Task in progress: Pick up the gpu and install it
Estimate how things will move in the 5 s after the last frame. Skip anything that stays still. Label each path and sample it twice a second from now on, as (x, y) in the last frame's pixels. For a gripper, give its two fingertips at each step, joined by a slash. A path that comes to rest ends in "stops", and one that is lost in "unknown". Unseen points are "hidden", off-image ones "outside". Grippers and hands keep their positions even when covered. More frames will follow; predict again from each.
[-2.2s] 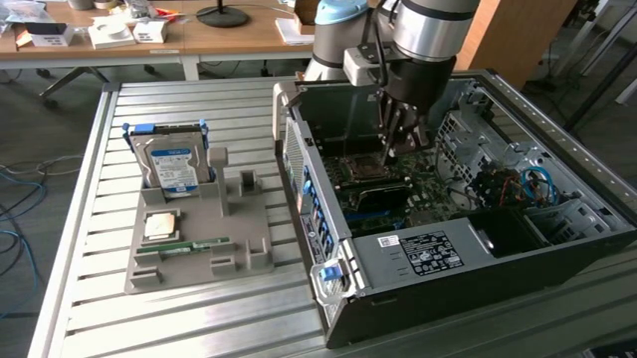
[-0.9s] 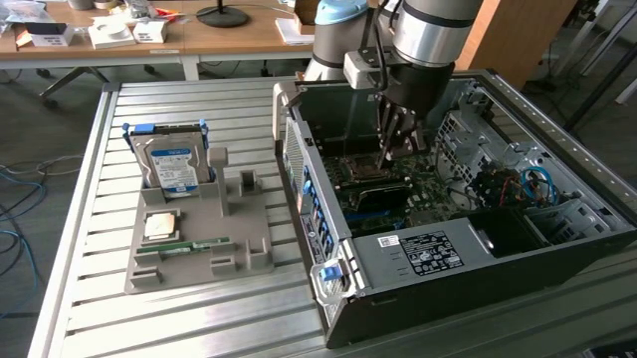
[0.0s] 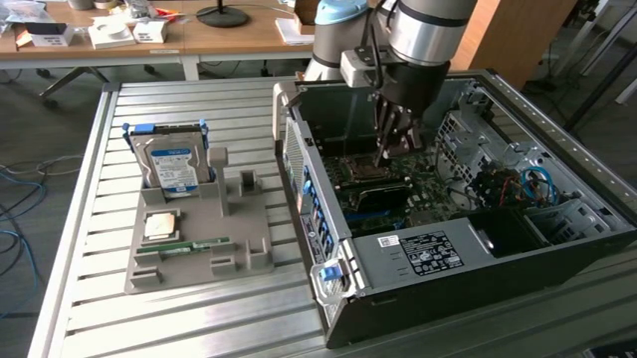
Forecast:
gripper: (381, 162)/(381, 162) (379, 162)/(379, 162) (378, 163)/(378, 163) (377, 164)/(377, 165) (376, 168)/(376, 169) (374, 172)/(375, 172) (374, 173)/(374, 173) (373, 175)/(374, 176) stops

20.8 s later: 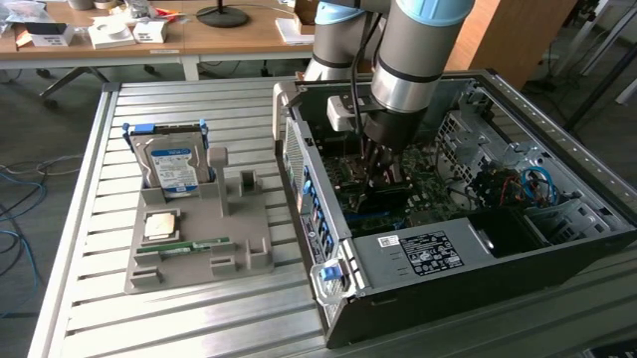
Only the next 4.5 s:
gripper: (368, 188)/(368, 189) (368, 189)/(368, 189) (368, 190)/(368, 190) (368, 190)/(368, 190) (368, 190)/(368, 190) (368, 190)/(368, 190) (369, 186)/(369, 186) (371, 180)/(371, 181) (372, 177)/(372, 177) (373, 174)/(373, 174)

